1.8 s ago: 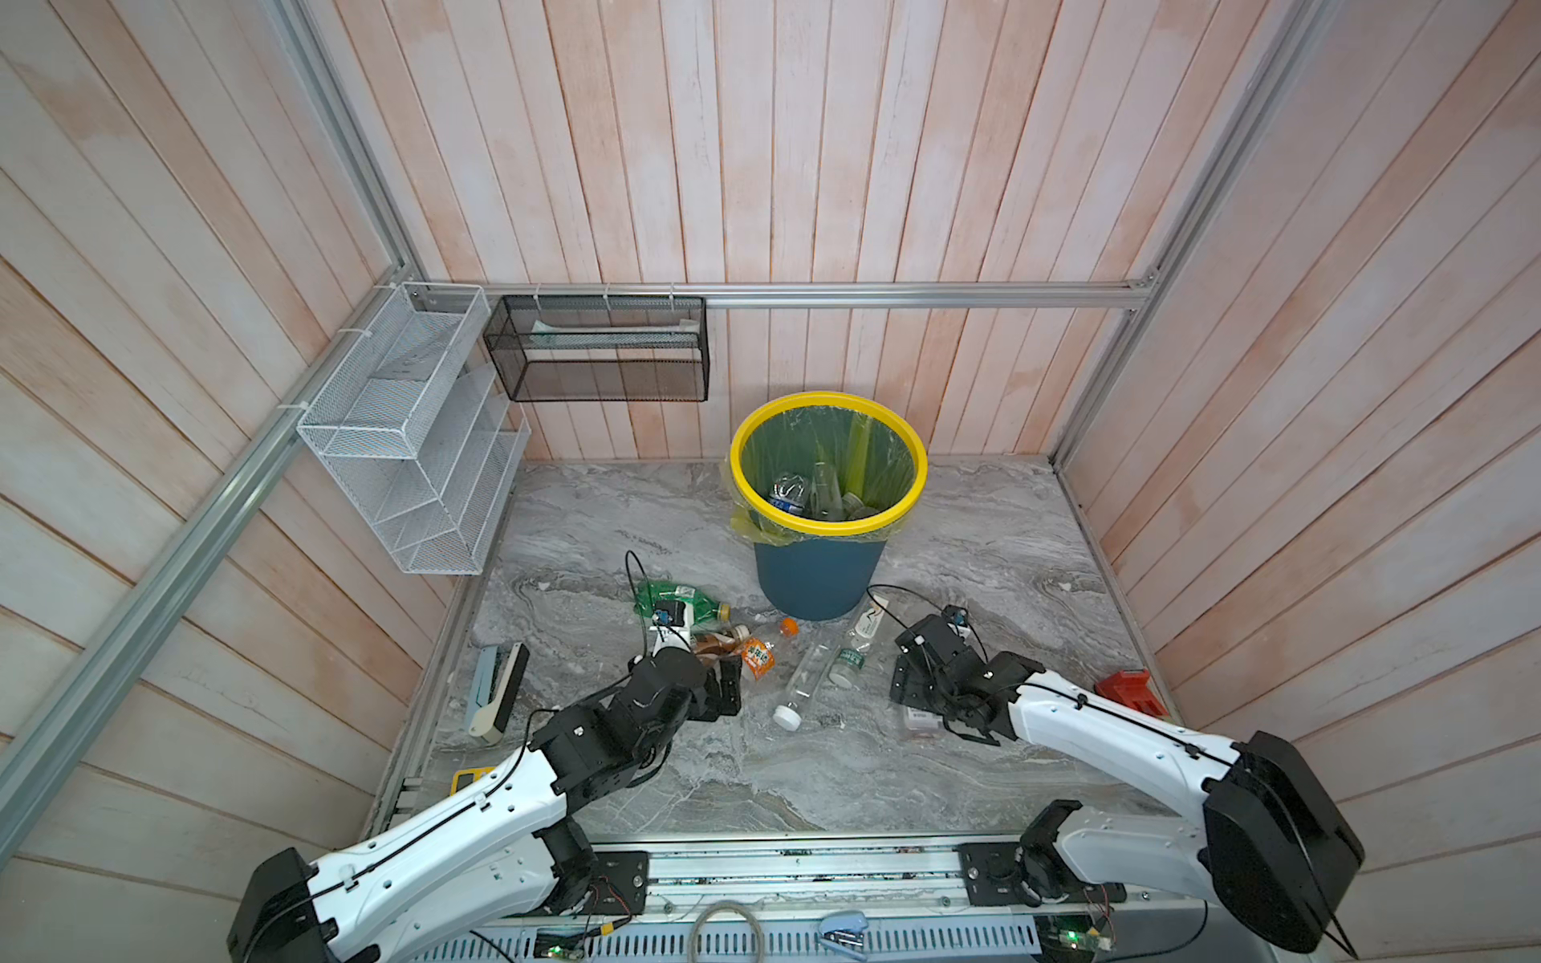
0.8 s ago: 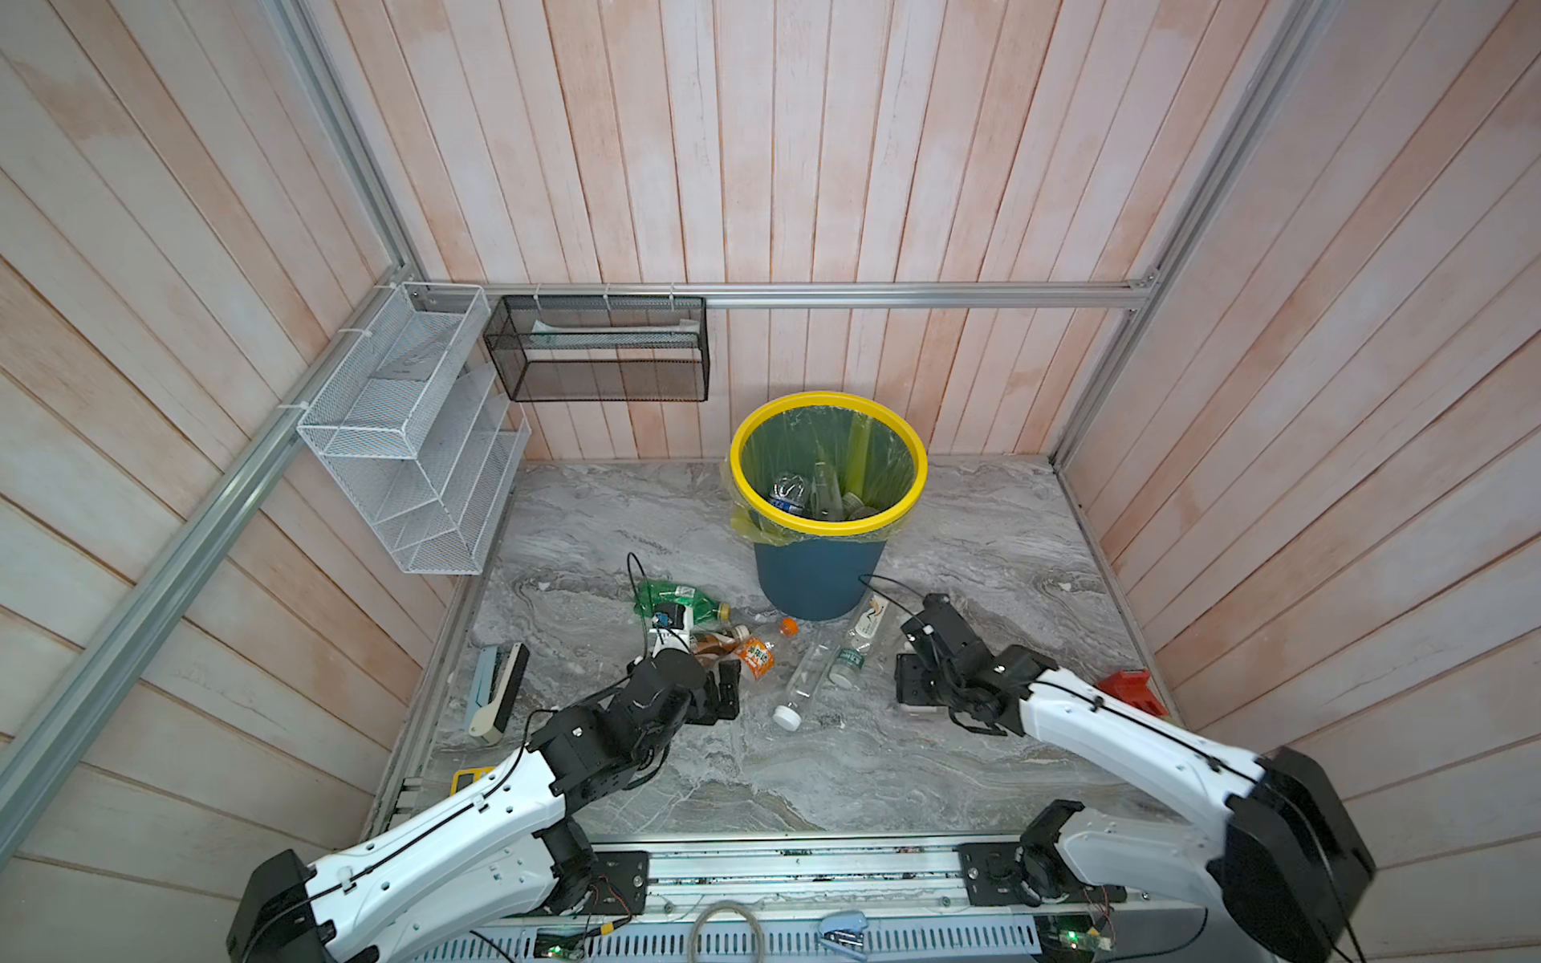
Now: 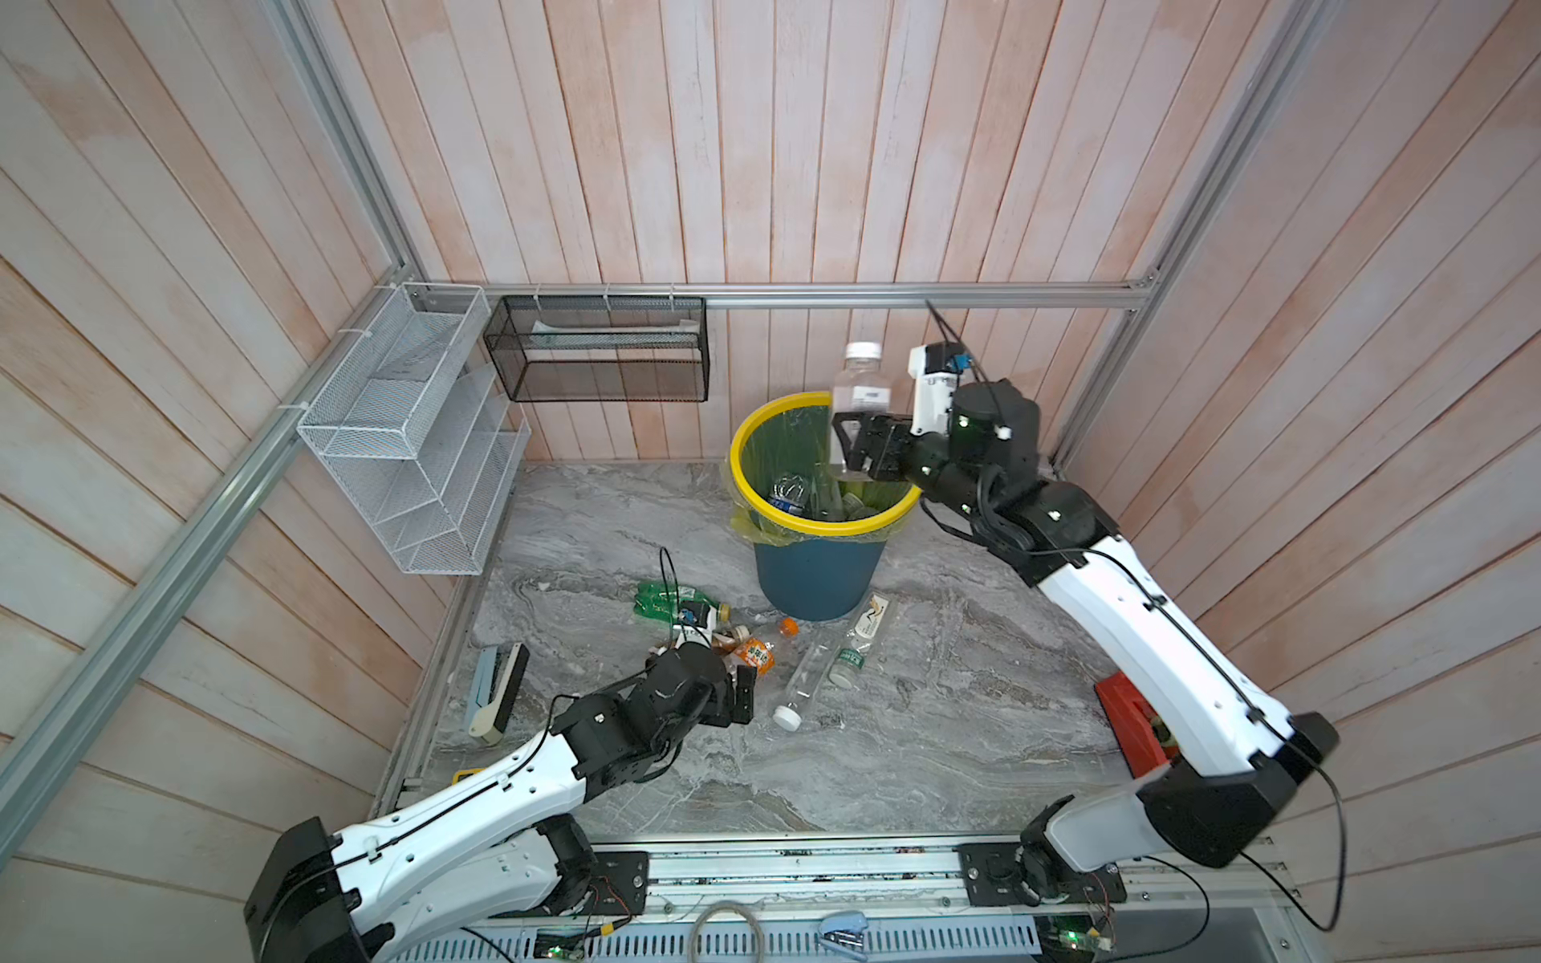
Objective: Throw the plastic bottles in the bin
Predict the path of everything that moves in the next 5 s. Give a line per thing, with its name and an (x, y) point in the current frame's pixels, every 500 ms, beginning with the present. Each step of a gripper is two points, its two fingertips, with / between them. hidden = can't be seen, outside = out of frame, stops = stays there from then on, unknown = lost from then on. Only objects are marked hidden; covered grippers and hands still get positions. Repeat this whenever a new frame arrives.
square clear bottle with white cap: (857, 412) (816, 468) (799, 491) (799, 491) (799, 491) (799, 491) hidden hidden hidden (799, 491) (799, 491)
slim clear bottle with white cap: (804, 681) (804, 681) (804, 681) hidden (809, 681) hidden hidden hidden (850, 486) (848, 503) (848, 506)
left gripper: (691, 660)/(749, 669) (719, 661)/(769, 680) (761, 665)/(808, 691) (800, 665)/(842, 698) (800, 673)/(841, 696) (797, 676)/(833, 694) (801, 619)/(834, 635) (807, 548)/(838, 562) (813, 477)/(842, 489) (740, 499)/(791, 503) (679, 566)/(739, 560)
right gripper: (833, 421)/(881, 426) (909, 447)/(954, 457) (954, 531)/(992, 542) (971, 596)/(1007, 604) (969, 608)/(1005, 615) (968, 613)/(1004, 620) (968, 612)/(1004, 619) (968, 610)/(1004, 617) (968, 607)/(1004, 614) (956, 611)/(992, 616) (924, 628)/(963, 627)

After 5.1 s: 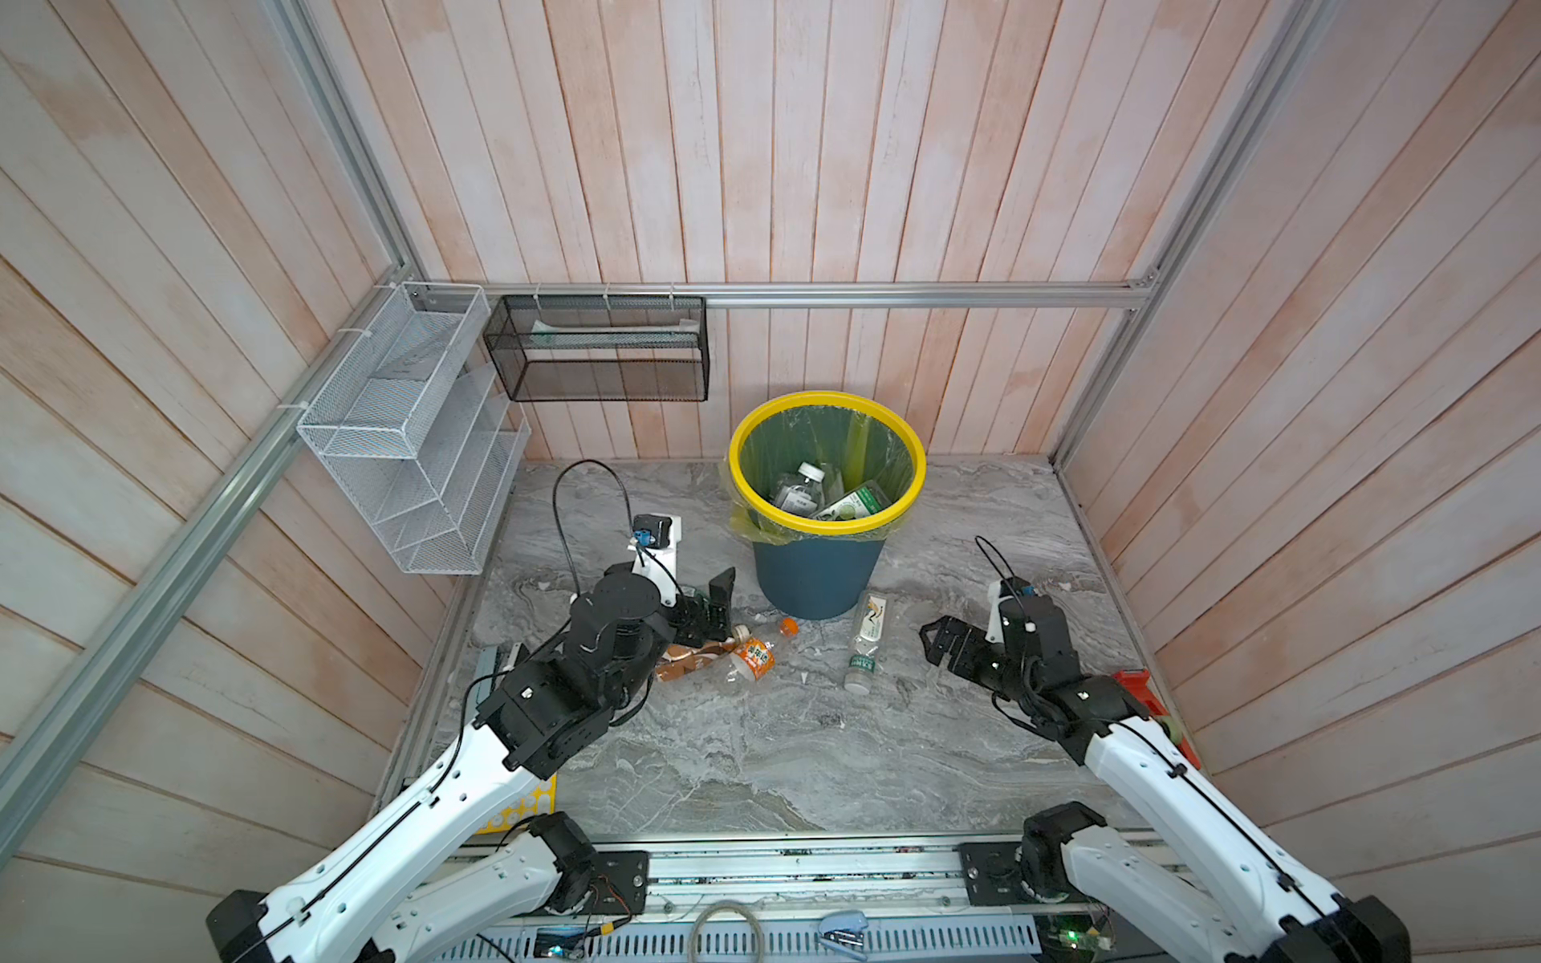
clear bottle with green-and-white label: (867, 640) (867, 640) (871, 639) (896, 627) (962, 593) (966, 508) (829, 470) (796, 484) stops
left gripper: (672, 575)/(732, 568) (642, 614)/(703, 607) (640, 625)/(699, 619) (643, 632)/(701, 628) (652, 634)/(710, 632) (662, 637)/(720, 638) (672, 641)/(730, 644) (698, 648)/(751, 658) (731, 651)/(777, 669) (749, 648)/(792, 674) (749, 655)/(790, 681)
right gripper: (920, 631)/(958, 628) (866, 649)/(900, 635) (859, 643)/(894, 638) (881, 622)/(917, 628) (950, 575)/(986, 591) (959, 483)/(996, 503) (904, 418)/(943, 432) (932, 477)/(969, 489) (969, 558)/(1005, 569) (982, 597)/(1018, 607) (982, 607)/(1016, 614)

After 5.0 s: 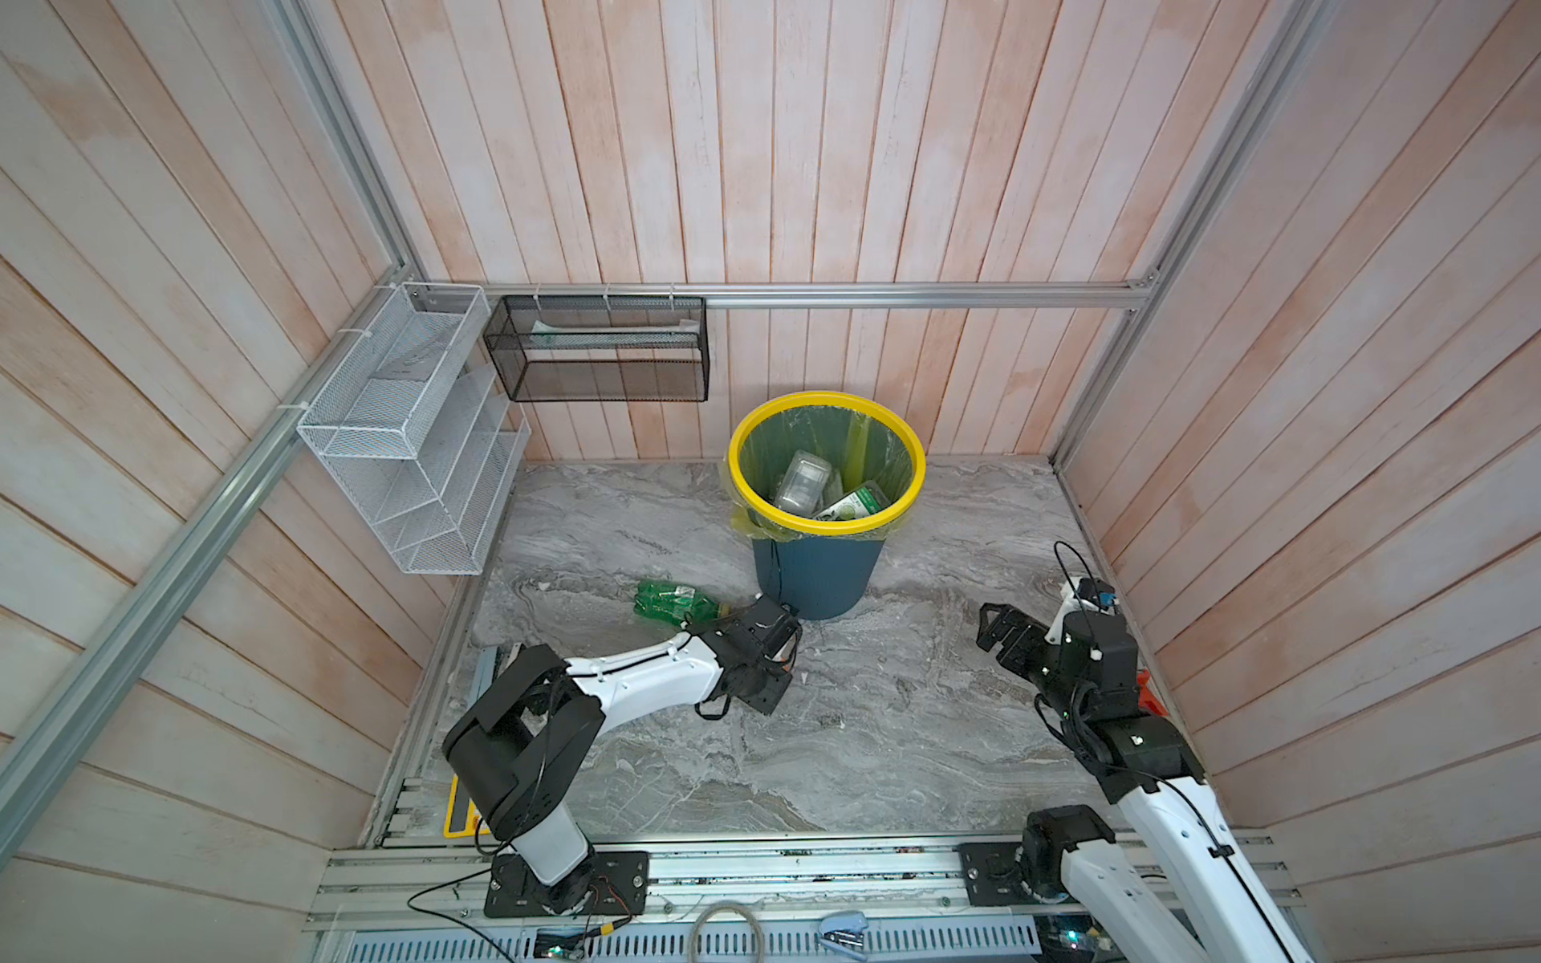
orange-capped bottle: hidden (773, 652) (719, 580) (831, 487) (859, 465) (851, 470) stops
brown-labelled bottle: hidden (698, 650) (698, 650) (698, 650) (698, 650) (698, 650) (698, 650) (698, 650) (707, 661) (693, 620) (676, 575)
left gripper: (749, 655)/(790, 681) (754, 667)/(783, 684) (690, 613)/(742, 614) (808, 504)/(848, 510) (800, 512)/(839, 523) (741, 562)/(785, 578) (683, 613)/(731, 634) (683, 639)/(727, 663) (693, 652)/(727, 671) (675, 624)/(709, 637) (655, 593)/(689, 600)

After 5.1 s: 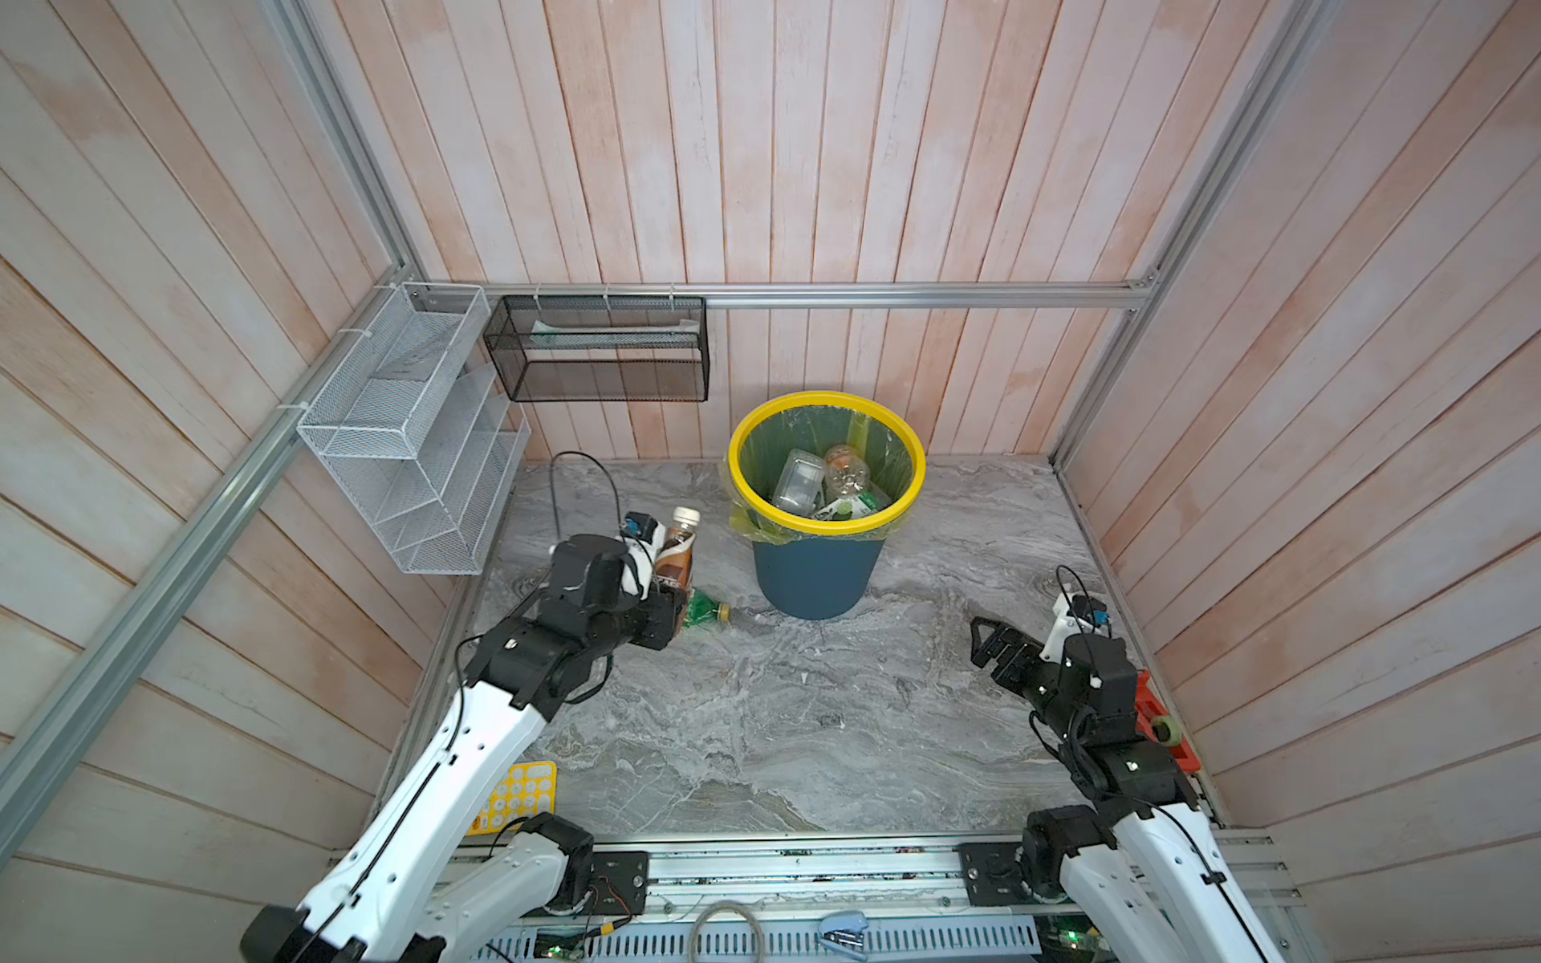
brown-labelled bottle: (672, 563) (743, 511) (814, 458) (826, 437) stops
left gripper: (650, 585)/(684, 590) (687, 525)/(726, 527) (725, 465)/(769, 465) (691, 483)/(739, 481) (651, 517)/(701, 516) (657, 540)/(701, 544) (662, 562)/(701, 572) (667, 580)/(702, 593) stops

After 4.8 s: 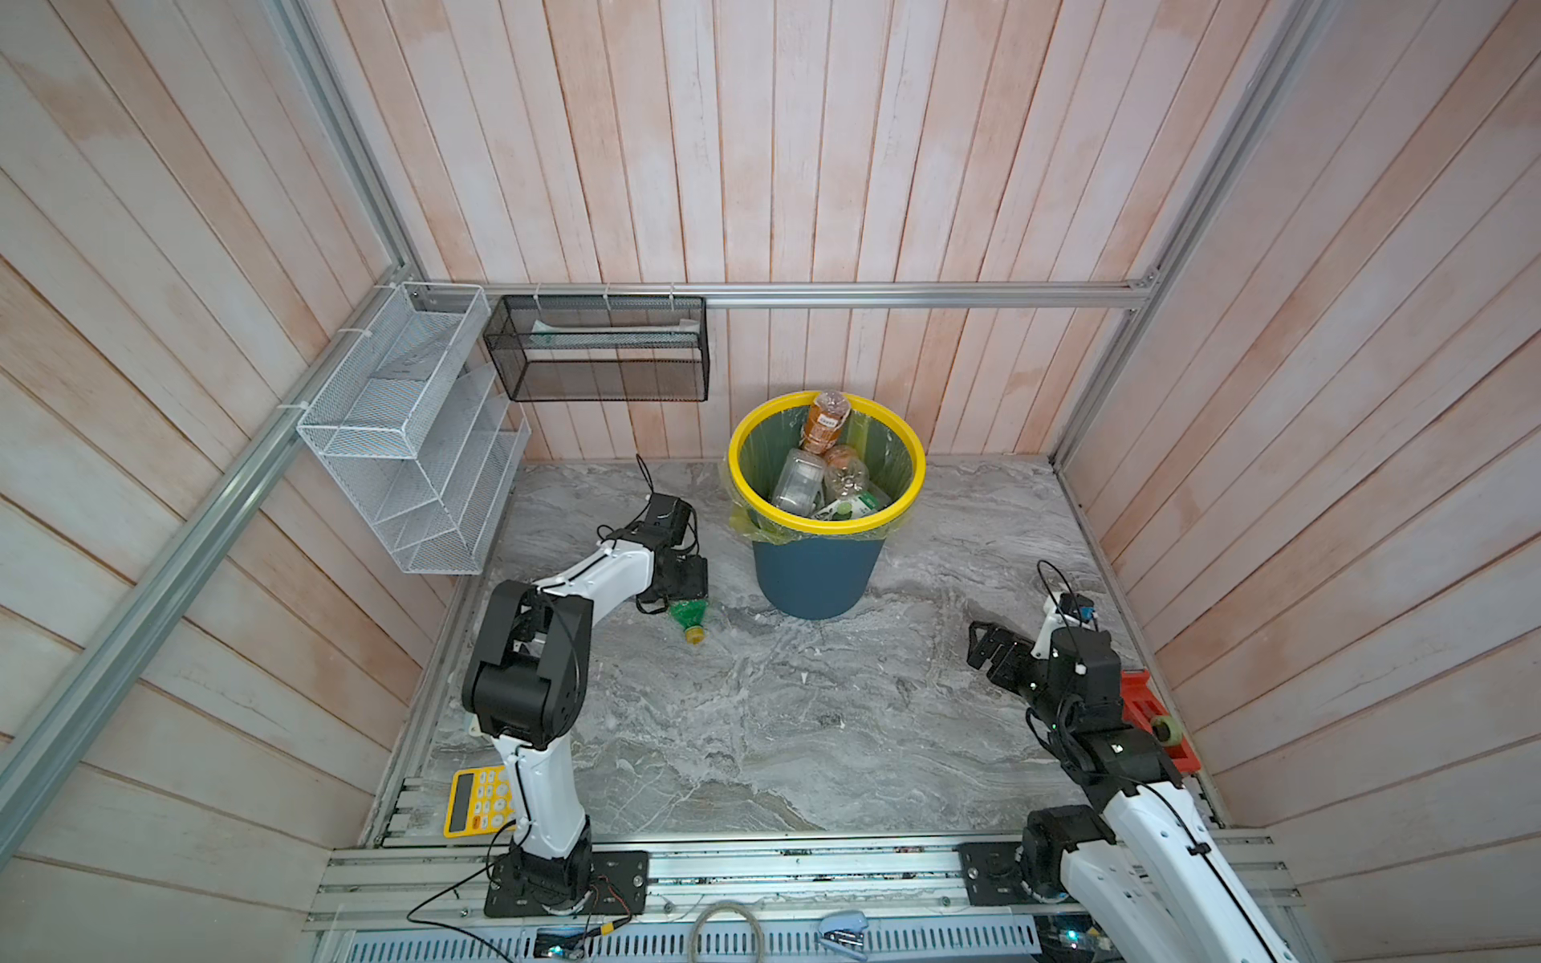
green bottle with yellow cap: (686, 602) (677, 614) (677, 614) (657, 559) (732, 446) (774, 425) (780, 453) stops
left gripper: (669, 587)/(705, 587) (662, 597)/(708, 597) (662, 612)/(708, 612) (643, 563)/(678, 561) (716, 467)/(752, 465) (733, 433)/(775, 432) (684, 472)/(737, 469) (602, 599)/(660, 597) (552, 620)/(626, 606) (536, 617)/(606, 595) (548, 594)/(620, 586)
right gripper: (970, 626)/(1006, 631) (970, 626)/(1006, 631) (970, 626)/(1006, 631) (975, 626)/(1009, 633) (975, 621)/(1010, 628) (975, 619)/(1011, 626) (980, 614)/(1016, 621) (987, 599)/(1035, 612) (985, 593)/(1053, 602) (983, 574)/(1057, 586) (978, 573)/(1055, 585)

